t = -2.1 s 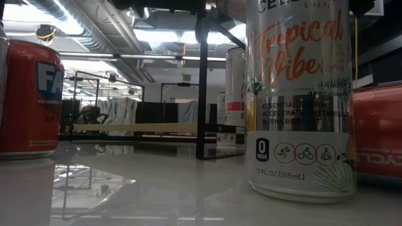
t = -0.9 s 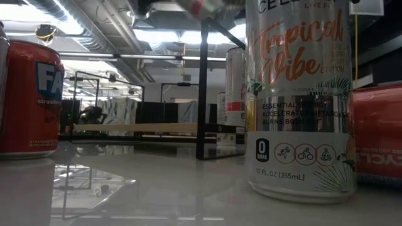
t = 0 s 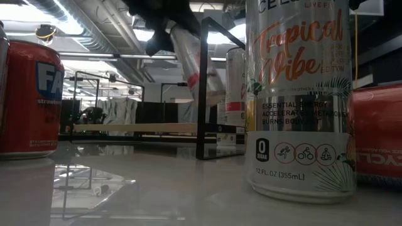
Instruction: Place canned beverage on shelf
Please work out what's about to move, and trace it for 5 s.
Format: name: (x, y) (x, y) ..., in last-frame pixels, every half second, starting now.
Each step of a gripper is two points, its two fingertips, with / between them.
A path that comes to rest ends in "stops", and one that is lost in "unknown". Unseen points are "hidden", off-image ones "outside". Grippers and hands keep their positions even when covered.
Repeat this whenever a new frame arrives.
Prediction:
white Celsius Peach Vibe can: (197, 64) (200, 58) (208, 51) (213, 70) (217, 77) (219, 77) (220, 78) (223, 79) stops
robot's left gripper: (194, 54)/(203, 37) (197, 48)/(206, 28) (205, 42)/(216, 26) (213, 60)/(225, 48) (216, 66)/(229, 55) (216, 67)/(230, 54) (218, 66)/(233, 51) (225, 61)/(242, 43) (222, 54)/(239, 35) (222, 38)/(236, 18) (224, 34)/(237, 12)

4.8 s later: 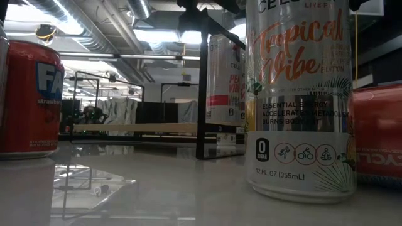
robot's left gripper: (224, 35)/(237, 14) (218, 25)/(230, 2) (169, 21)/outside (169, 19)/outside (214, 22)/(227, 0) (219, 39)/(234, 22) (222, 46)/(236, 30) (219, 48)/(231, 35) (220, 47)/(231, 34) (217, 50)/(227, 37) (216, 53)/(224, 43)

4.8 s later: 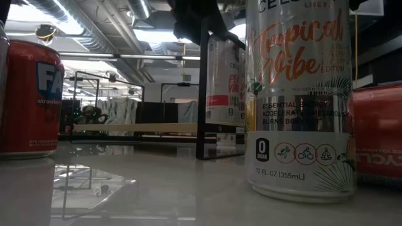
robot's left gripper: (216, 52)/(225, 40) (218, 54)/(223, 43) (219, 53)/(222, 43) (218, 54)/(222, 44) (218, 54)/(222, 44) (218, 54)/(223, 44) (218, 54)/(223, 43) (218, 55)/(223, 42) (212, 47)/(217, 31) (180, 29)/(180, 6) (105, 11)/outside

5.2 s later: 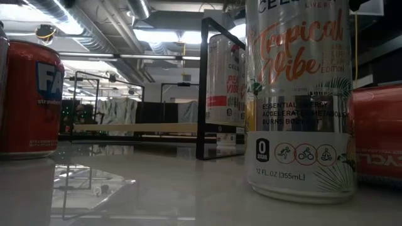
white Celsius Peach Vibe can: hidden hidden hidden hidden hidden hidden hidden hidden hidden (79, 13) (121, 19)
red strawberry Fanta can: (26, 99) (26, 99) (26, 99) (26, 99) (26, 99) (26, 99) (26, 99) (26, 99) (35, 99) (46, 100) (48, 100)
robot's left gripper: (65, 6)/outside outside outside outside outside outside outside outside outside (70, 1)/outside (116, 9)/outside
robot's right gripper: (282, 8)/(282, 35) (282, 8)/(282, 35) (282, 8)/(282, 35) (282, 8)/(282, 35) (282, 8)/(282, 35) (282, 8)/(282, 35) (282, 8)/(282, 35) (282, 8)/(282, 35) (282, 8)/(282, 35) (283, 9)/(282, 36) (279, 16)/(283, 40)

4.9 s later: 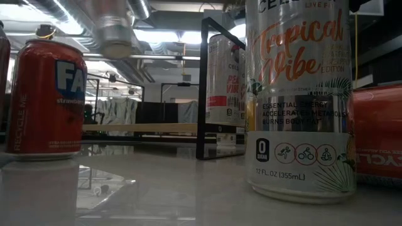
white Celsius Peach Vibe can: (112, 14) (159, 42) (166, 64) (155, 74) (154, 79) (156, 80) (158, 80) (161, 80) stops
robot's left gripper: (105, 6)/outside (148, 34)/(162, 20) (152, 53)/(169, 42) (143, 63)/(160, 57) (142, 66)/(160, 60) (144, 66)/(163, 59) (144, 66)/(163, 59) (146, 66)/(165, 59) (150, 66)/(170, 58) stops
robot's right gripper: (280, 14)/(282, 39) (279, 16)/(282, 39) (273, 31)/(276, 50) (268, 41)/(272, 58) stops

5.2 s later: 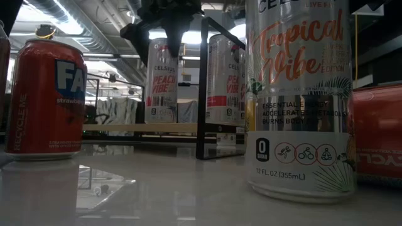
white Celsius Peach Vibe can: (162, 80) (162, 80) (162, 80) (165, 80) (165, 80) (165, 80) (165, 80) (165, 80) (165, 80) (168, 79) (182, 73)
robot's left gripper: (148, 67)/(173, 57) (148, 67)/(173, 56) (153, 61)/(178, 48) (165, 54)/(188, 37) (167, 45)/(187, 26) (163, 34)/(176, 9) (154, 48)/(159, 30) (158, 64)/(162, 51) (164, 69)/(171, 58) (163, 66)/(173, 57) (172, 59)/(190, 45)

